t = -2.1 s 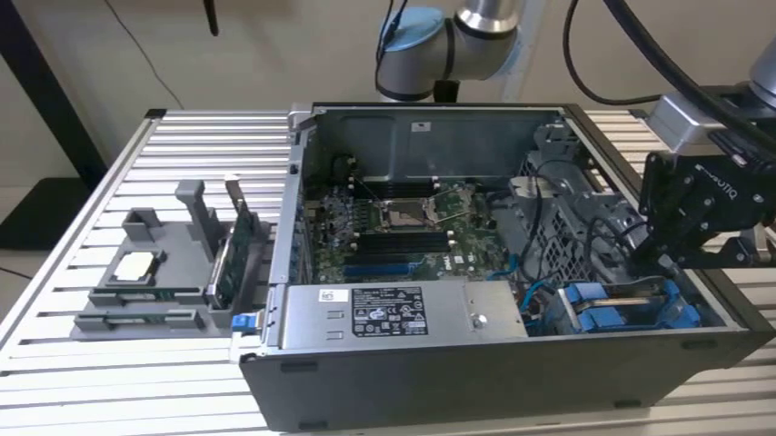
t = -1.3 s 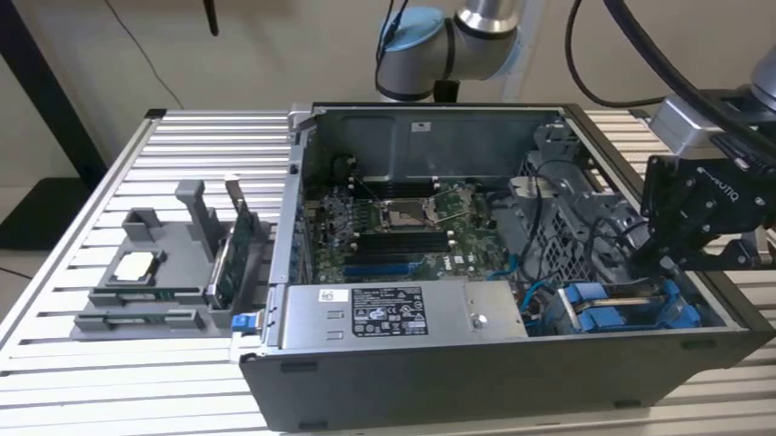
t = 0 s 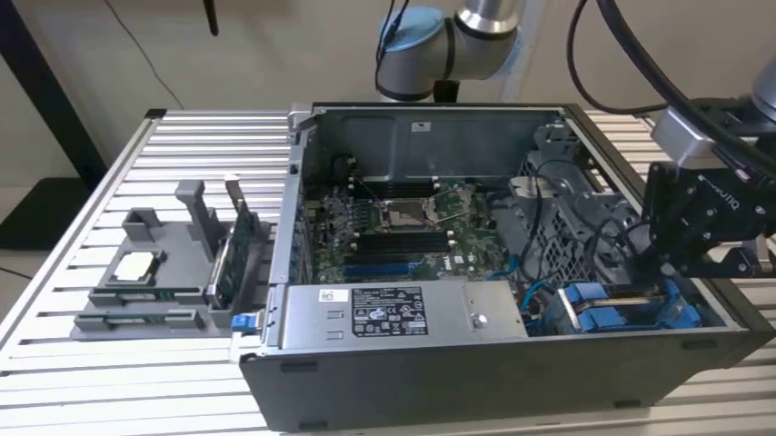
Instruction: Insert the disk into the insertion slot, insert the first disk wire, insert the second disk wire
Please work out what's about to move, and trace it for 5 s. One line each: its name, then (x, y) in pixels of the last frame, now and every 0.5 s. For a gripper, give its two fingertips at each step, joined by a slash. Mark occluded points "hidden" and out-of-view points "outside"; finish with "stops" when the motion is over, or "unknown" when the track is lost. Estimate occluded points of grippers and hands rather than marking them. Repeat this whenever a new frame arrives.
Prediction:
gripper: (645, 270)/(651, 278) (646, 273)/(651, 280) (645, 274)/(650, 282) (645, 276)/(650, 283) (642, 278)/(647, 286) (645, 269)/(654, 283) (653, 258)/(663, 272) (665, 243)/(676, 257) (673, 233)/(684, 247) stops

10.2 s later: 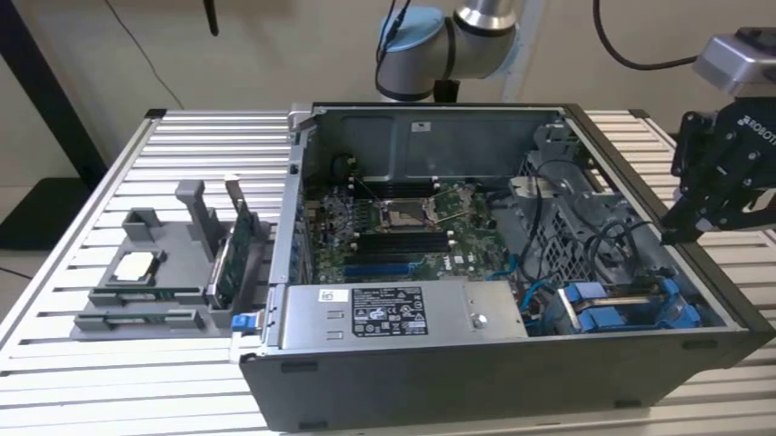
thin black disk cable: (616, 235) (616, 235) (616, 235) (616, 235) (615, 233) (614, 230) (612, 225) (608, 222) (605, 220) (601, 221) (597, 223)
gripper: (671, 225)/(682, 238) (668, 228)/(679, 241) (669, 232)/(675, 239) (670, 234)/(674, 239) (671, 231)/(675, 236) (673, 221)/(676, 226) (672, 215)/(676, 220) (669, 211)/(673, 216) (663, 209)/(667, 213) (652, 210)/(656, 215) (644, 215)/(647, 220)

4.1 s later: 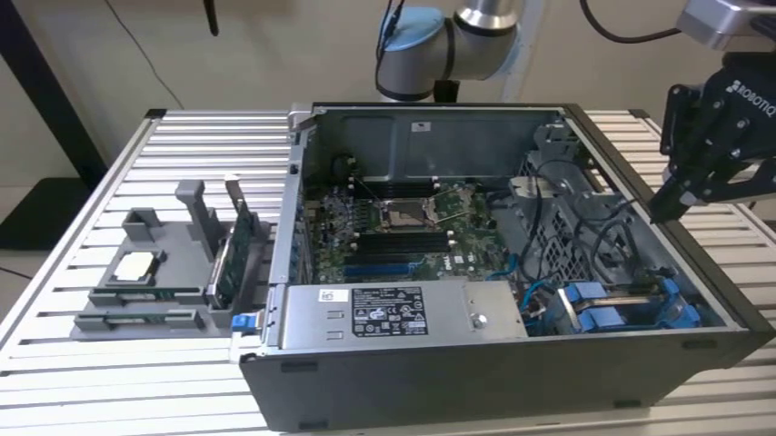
thin black disk cable: (604, 219) (600, 221) (596, 224) (592, 226) (589, 229) (587, 233) (586, 236) stops
gripper: (662, 209)/(666, 214) (650, 211)/(653, 215) (643, 216)/(646, 221) (639, 225)/(643, 230) (636, 234)/(640, 239) (633, 243)/(636, 248) (631, 247)/(634, 252) (630, 247)/(634, 252) (630, 247)/(634, 252) (629, 250)/(632, 255) (626, 254)/(630, 259)

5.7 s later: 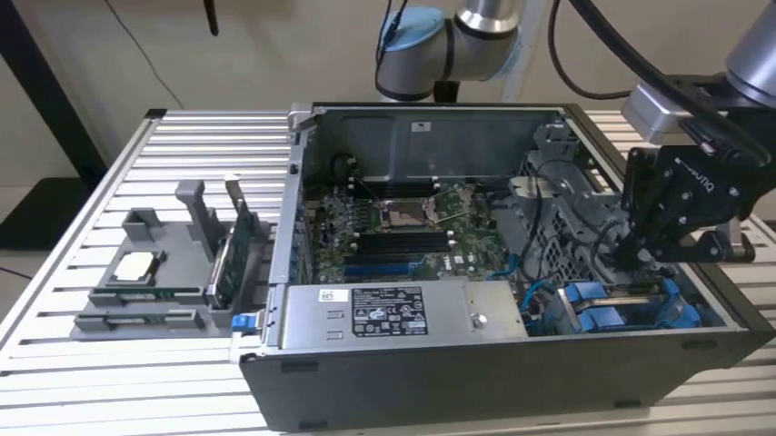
gripper: (625, 259)/(628, 264) (625, 260)/(629, 266) (625, 261)/(628, 266) (625, 262)/(628, 267) (627, 264)/(630, 269) (629, 267)/(632, 272) (630, 270)/(633, 276) (629, 272)/(632, 278) stops

